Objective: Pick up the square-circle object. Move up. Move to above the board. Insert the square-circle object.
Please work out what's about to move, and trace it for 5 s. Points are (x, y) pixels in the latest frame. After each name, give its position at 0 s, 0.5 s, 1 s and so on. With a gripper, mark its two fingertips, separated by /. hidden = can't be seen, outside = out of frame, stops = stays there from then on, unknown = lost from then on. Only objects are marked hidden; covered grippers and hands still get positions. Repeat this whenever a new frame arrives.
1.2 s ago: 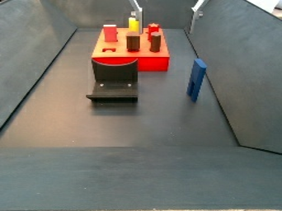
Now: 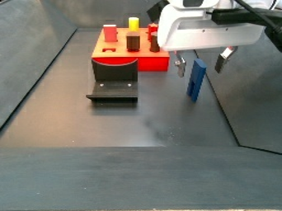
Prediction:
blue two-legged square-circle peg: (197, 80) (198, 80) (201, 77) (202, 76) (209, 58) (221, 41) (235, 17) (226, 2) hidden hidden hidden
gripper: (183, 75)/(215, 71) (192, 75)/(207, 73) (195, 73)/(210, 71) (196, 72)/(211, 70) (201, 53)/(217, 51) (214, 35)/(232, 34) (230, 3)/(250, 2) outside outside outside outside

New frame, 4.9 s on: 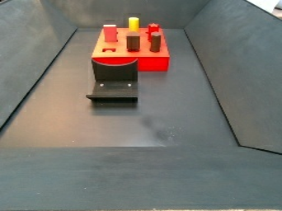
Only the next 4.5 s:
blue two-legged square-circle peg: hidden hidden hidden hidden (161, 0) (159, 3) (156, 7) (153, 12) (150, 18) (155, 20)
gripper: outside outside outside outside outside outside outside/(152, 2) (153, 9)/(153, 12) (148, 10)/(149, 13) (153, 12)/(154, 15)

